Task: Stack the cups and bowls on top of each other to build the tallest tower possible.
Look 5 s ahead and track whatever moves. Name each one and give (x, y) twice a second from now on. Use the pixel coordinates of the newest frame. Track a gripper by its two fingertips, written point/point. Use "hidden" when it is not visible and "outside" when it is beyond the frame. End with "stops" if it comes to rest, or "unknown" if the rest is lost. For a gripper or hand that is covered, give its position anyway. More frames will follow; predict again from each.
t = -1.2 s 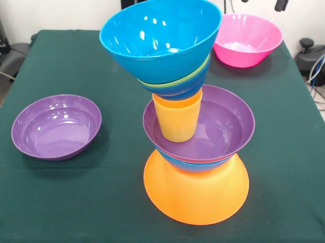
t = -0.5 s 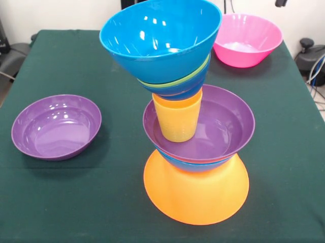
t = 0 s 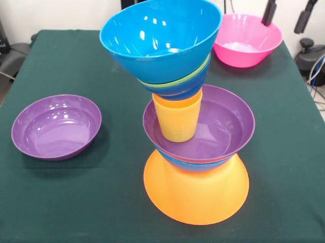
red robot gripper: (266, 25)/(298, 32) (262, 41)/(290, 48) (244, 46)/(270, 53) (239, 49)/(263, 55) (243, 54)/(265, 61) (245, 56)/(266, 63) (248, 58)/(269, 65) (253, 54)/(274, 61) (260, 51)/(283, 58) (269, 48)/(295, 55) (272, 48)/(296, 55)

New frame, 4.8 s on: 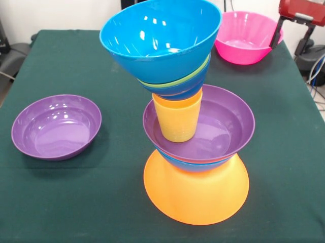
red robot gripper: (272, 48)/(298, 55) (271, 48)/(295, 55) (264, 36)/(286, 44) (264, 38)/(285, 47) (259, 47)/(279, 55) (255, 51)/(275, 60) (256, 48)/(275, 57) (259, 40)/(279, 48) (261, 35)/(280, 44) (260, 40)/(279, 49) (256, 46)/(275, 55)

